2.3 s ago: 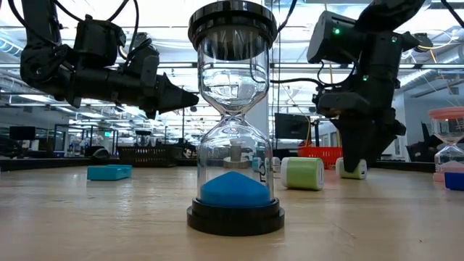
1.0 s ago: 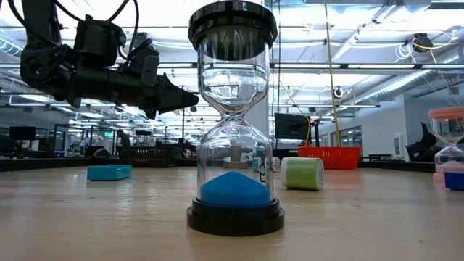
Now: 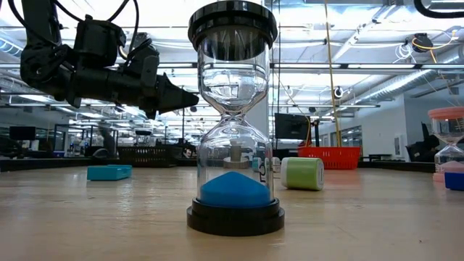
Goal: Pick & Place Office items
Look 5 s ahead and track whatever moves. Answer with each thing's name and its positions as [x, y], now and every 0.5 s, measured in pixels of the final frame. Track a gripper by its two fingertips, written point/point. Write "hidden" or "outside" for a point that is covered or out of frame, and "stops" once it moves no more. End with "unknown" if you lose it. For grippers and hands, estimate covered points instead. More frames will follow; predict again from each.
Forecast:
robot's left gripper: [198, 101]/[199, 99] [198, 101]/[199, 99] [198, 101]/[199, 99] [198, 101]/[199, 99] [199, 100]/[199, 98] [210, 95]/[211, 93] [216, 72]/[216, 72] [211, 64]/[211, 64] [105, 40]/[106, 36] outside outside
robot's right gripper: outside outside outside [452, 107]/[451, 108] [299, 62]/[298, 62] [271, 56]/[271, 56] [296, 56]/[296, 56] [302, 75]/[302, 75] [303, 78]/[303, 78] stops

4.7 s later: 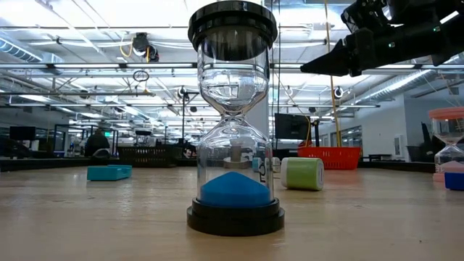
black hourglass with white sand: hidden hidden [5, 158] [23, 160] [41, 161] [78, 132] [123, 100] [188, 86] [228, 79] stops
teal rectangular box: [109, 173] [109, 173] [110, 173] [111, 173] [112, 173] [117, 173] [121, 173] stops
robot's left gripper: outside outside outside outside/[20, 96] [2, 156]/[5, 158] outside [127, 121]/[133, 113] [206, 90]/[205, 78] [213, 82]/[210, 72] [212, 86]/[209, 74] [212, 89]/[209, 70]
robot's right gripper: [301, 79]/[301, 79] [301, 78]/[301, 78] [301, 78]/[301, 78] [301, 78]/[301, 78] [301, 79]/[301, 79] [301, 79]/[301, 79] [295, 65]/[295, 65] [250, 39]/[248, 61] [217, 35]/[221, 65] [190, 46]/[196, 65] [191, 42]/[196, 58]

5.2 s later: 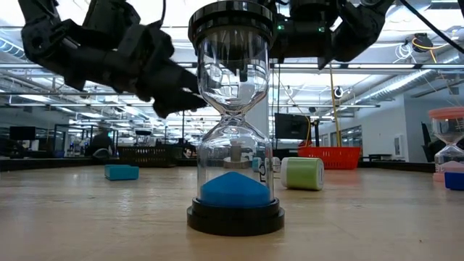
black hourglass with white sand: [228, 80] [209, 113] [190, 147] [186, 147] [182, 147] [178, 147] [178, 147] [178, 147] [178, 147] [178, 147] [170, 127]
robot's left gripper: [208, 101]/[203, 82] [149, 104]/[145, 94] [148, 98]/[144, 92] [148, 98]/[145, 92] [155, 93]/[154, 86] [178, 78]/[180, 75] [169, 80]/[174, 76] [172, 111]/[191, 105] [174, 131]/[192, 127] [174, 143]/[187, 142] [165, 128]/[175, 127]
robot's right gripper: [192, 45]/[197, 60] [179, 92]/[187, 98] [170, 136]/[179, 138] [169, 130]/[182, 134] [195, 85]/[202, 90] [274, 91]/[274, 91] [294, 88]/[294, 88] stops

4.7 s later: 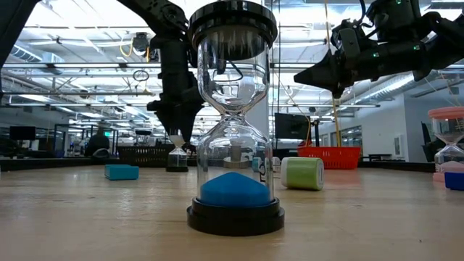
black hourglass with white sand: [178, 147] [165, 114] [159, 101] [161, 108] [167, 134] [167, 143] [167, 145] [167, 145] stops
robot's left gripper: [173, 143]/[183, 142] [163, 113]/[174, 110] [151, 87]/[162, 85] [158, 107]/[169, 105] [164, 129]/[174, 129] [163, 139]/[173, 140] [164, 139]/[174, 140] [165, 139]/[175, 140] [165, 139]/[175, 140] [166, 143]/[176, 145] [162, 141]/[176, 145]

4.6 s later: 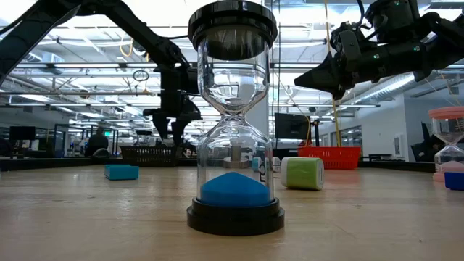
blue and white pencil sharpener: [269, 165] [269, 165] [269, 165] [269, 165] [269, 165] [269, 165] [269, 165] [269, 165] [270, 165] [315, 95] [445, 51]
robot's left gripper: [166, 143]/[176, 145] [162, 139]/[175, 143] [162, 106]/[173, 109] [188, 92]/[188, 91] [186, 82]/[186, 81] [184, 79]/[184, 78] stops
robot's right gripper: [295, 91]/[295, 91] [294, 91]/[294, 91] [294, 90]/[294, 90] [294, 90]/[294, 90] [293, 98]/[293, 98] [297, 126]/[297, 126] [269, 147]/[278, 151] [267, 172]/[278, 172] [263, 173]/[269, 174] [307, 108]/[315, 113] outside

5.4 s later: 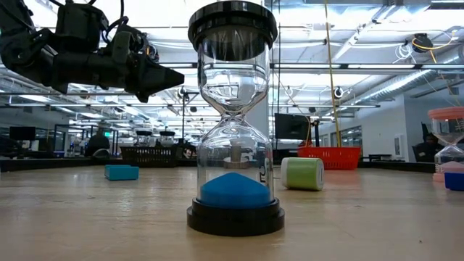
robot's left gripper: [185, 78]/[185, 76] [185, 78]/[185, 76] [185, 78]/[185, 76] [185, 78]/[185, 76] [185, 78]/[185, 76] [188, 81]/[188, 77] [189, 106]/[189, 105] [147, 137]/[144, 134] [138, 153]/[117, 149] [132, 177]/[107, 180] [117, 180]/[115, 178]
robot's right gripper: outside outside outside outside [338, 37]/[338, 37] [271, 90]/[271, 90] [267, 107]/[267, 107] stops

